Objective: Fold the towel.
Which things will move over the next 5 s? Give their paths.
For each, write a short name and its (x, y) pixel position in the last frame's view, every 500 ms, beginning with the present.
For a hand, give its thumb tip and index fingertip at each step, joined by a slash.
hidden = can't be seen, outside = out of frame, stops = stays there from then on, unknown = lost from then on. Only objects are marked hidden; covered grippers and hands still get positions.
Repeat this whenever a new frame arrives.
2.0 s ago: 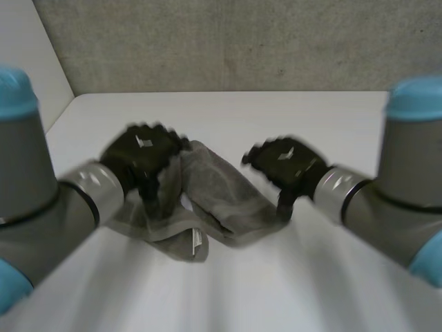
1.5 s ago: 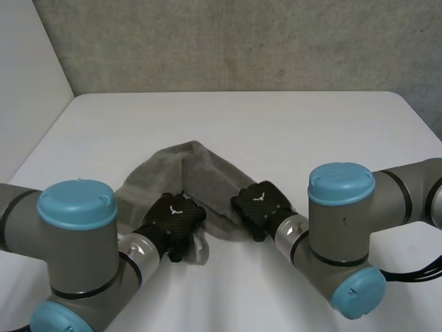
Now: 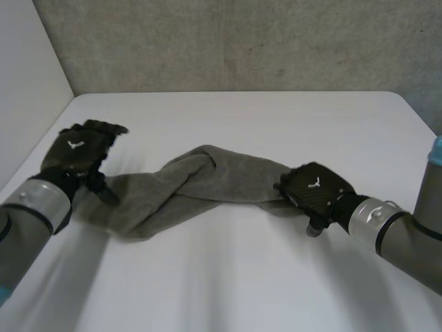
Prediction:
grey towel: (197, 189) (193, 188) (193, 187) (199, 187) (203, 185) (203, 187) (202, 190) (227, 191) (249, 196) (237, 211) (231, 210)
left robot hand: (114, 201)/(126, 131) (113, 246)/(146, 188) (117, 245)/(142, 194) (118, 229)/(138, 197) (120, 200)/(135, 170) (122, 201)/(136, 172) (125, 210)/(138, 183) (121, 207)/(136, 179) (120, 209)/(137, 172) (137, 234)/(152, 175) (137, 241)/(160, 193)
right robot hand: (313, 231)/(278, 187) (301, 232)/(269, 201) (298, 216)/(272, 184) (300, 205)/(279, 178) (295, 209)/(278, 185) (288, 206)/(272, 182) (282, 199)/(266, 177) (314, 169)/(297, 149) (346, 150)/(328, 129) (335, 196)/(318, 158) (323, 216)/(301, 181)

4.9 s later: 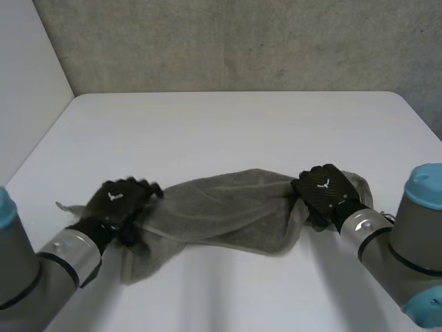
grey towel: (231, 212) (231, 202) (236, 209) (240, 217) (242, 209) (241, 191) (235, 178) (229, 165) (230, 177) (233, 184) (235, 183)
left robot hand: (137, 247)/(160, 195) (140, 216)/(158, 183) (140, 234)/(157, 201) (141, 252)/(156, 218) (125, 221)/(141, 190) (107, 174)/(123, 144) (115, 186)/(131, 156) (123, 198)/(139, 167) (126, 220)/(143, 186) (128, 212)/(141, 185) (128, 202)/(138, 180)
right robot hand: (318, 225)/(296, 190) (344, 178)/(321, 144) (354, 181)/(336, 153) (365, 184)/(350, 161) (381, 160)/(366, 139) (392, 131)/(375, 107) (366, 149)/(347, 123) (339, 167)/(318, 140) (344, 195)/(323, 153) (321, 235)/(295, 185) (306, 252)/(278, 203)

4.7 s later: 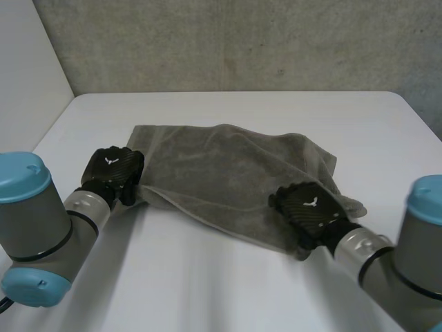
grey towel: (235, 183) (235, 184) (235, 184) (238, 189) (241, 196) (244, 203) (246, 205) (249, 207) (242, 205) (238, 144) (223, 91)
left robot hand: (128, 201)/(138, 178) (128, 203)/(138, 182) (128, 206)/(139, 185) (130, 206)/(140, 187) (132, 206)/(142, 190) (134, 206)/(143, 192) (133, 207)/(142, 193) (133, 210)/(142, 196) (128, 210)/(137, 196) (79, 127)/(92, 107) outside
right robot hand: (302, 254)/(273, 202) (309, 250)/(282, 204) (316, 246)/(290, 206) (327, 236)/(304, 198) (340, 224)/(318, 187) (353, 213)/(333, 176) (362, 221)/(333, 174) (365, 249)/(327, 199) (367, 238)/(340, 205) (396, 129)/(374, 95) (388, 55)/(367, 49)

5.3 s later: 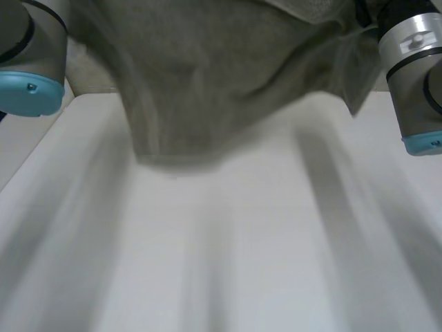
grey towel: (214, 59) (228, 174) (238, 175) (235, 182) (235, 183) (238, 177) (238, 143) (221, 83) (200, 17) (221, 129) (235, 171)
left robot hand: outside (128, 214)/(141, 190) (130, 211)/(144, 180) (135, 239)/(151, 197) (134, 233)/(148, 198) (129, 209)/(138, 186) (74, 134)/(83, 104) outside outside (107, 216)/(122, 185) (113, 189)/(127, 158)
right robot hand: (384, 10)/(363, 21) (334, 203)/(313, 176) (357, 205)/(341, 178) (359, 205)/(345, 180) (356, 207)/(343, 181) (356, 207)/(343, 182) (393, 134)/(373, 104) outside outside (344, 190)/(327, 173) (353, 177)/(339, 148)

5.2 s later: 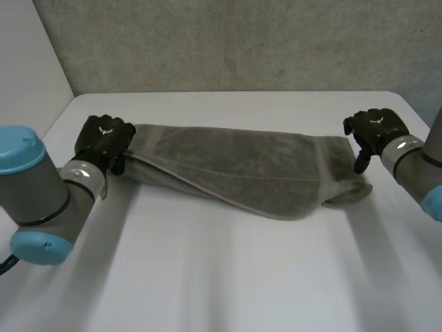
grey towel: (238, 168) (240, 170) (242, 170) (243, 169) (243, 169) (235, 164) (235, 165) (235, 166) (238, 175) (241, 184) (243, 192)
left robot hand: (117, 171)/(130, 140) (128, 163)/(139, 137) (130, 152)/(140, 130) (132, 145)/(141, 125) (135, 148)/(143, 129) (136, 150)/(144, 131) (136, 155)/(145, 135) (136, 159)/(144, 140) (141, 163)/(149, 145) (146, 167)/(155, 150) (148, 173)/(158, 153)
right robot hand: (359, 169)/(347, 132) (362, 160)/(350, 122) (337, 195)/(323, 160) (322, 224)/(306, 191) (346, 225)/(331, 197) (327, 202)/(312, 175) (329, 192)/(315, 171) (338, 178)/(324, 159) (346, 174)/(332, 153) (353, 170)/(340, 148) (359, 172)/(346, 146)

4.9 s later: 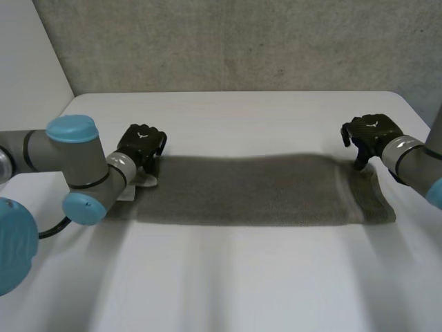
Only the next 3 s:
grey towel: (243, 192) (243, 192) (243, 192) (243, 192) (251, 193) (270, 196) (290, 199)
left robot hand: (150, 170)/(159, 154) (141, 186)/(155, 150) (131, 201)/(151, 147) (128, 183)/(140, 132) (122, 166)/(129, 114) (113, 152)/(117, 93) (104, 138)/(106, 71)
right robot hand: (359, 166)/(347, 144) (359, 196)/(342, 157) (359, 227)/(337, 169) (365, 226)/(348, 184) (378, 214)/(363, 181) (401, 183)/(385, 151) (424, 152)/(406, 121)

